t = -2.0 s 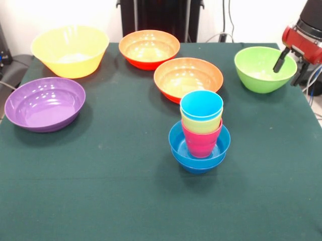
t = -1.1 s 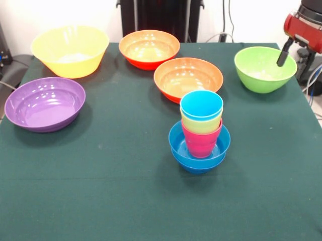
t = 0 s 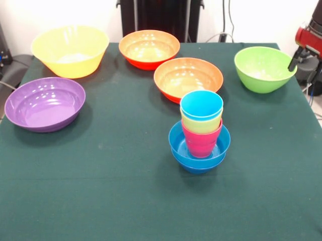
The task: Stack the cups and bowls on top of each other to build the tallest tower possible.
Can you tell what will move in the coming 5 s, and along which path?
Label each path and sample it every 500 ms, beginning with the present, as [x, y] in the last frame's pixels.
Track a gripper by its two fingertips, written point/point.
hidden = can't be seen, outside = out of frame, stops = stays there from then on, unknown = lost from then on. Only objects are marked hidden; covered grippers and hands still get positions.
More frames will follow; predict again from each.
gripper: [309, 81]/[294, 72] [309, 81]/[295, 72] [307, 80]/[293, 71] [306, 80]/[292, 71] [301, 80]/[288, 71] [296, 82]/[283, 73] [291, 88]/[279, 79] stops

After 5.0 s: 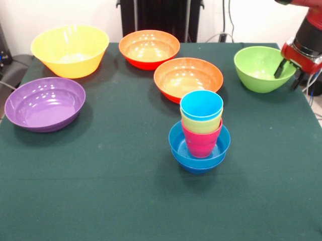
green bowl: [265, 69] [265, 69] [265, 69] [263, 68] [262, 66] [262, 65] [261, 64] [256, 68] [258, 71] [259, 65] [257, 55]
gripper: [292, 88]/[279, 79] [291, 88]/[278, 79] [289, 86]/[276, 77] [290, 80]/[281, 74] [285, 75]/[285, 75] [285, 75]/[285, 75] [283, 73]/[283, 73] [279, 79]/[279, 79] [281, 82]/[281, 82] [283, 76]/[283, 76] [282, 67]/[282, 67]

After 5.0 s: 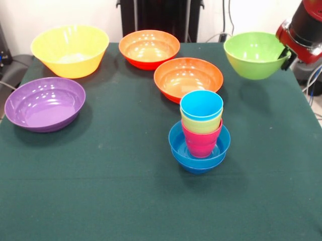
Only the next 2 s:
green bowl: [257, 55] [263, 55] [262, 57] [246, 52] [233, 42]
gripper: [282, 67]/[282, 67] [289, 67]/[289, 67] [289, 69]/[289, 69] [274, 67]/[274, 67] [260, 59]/[260, 59]

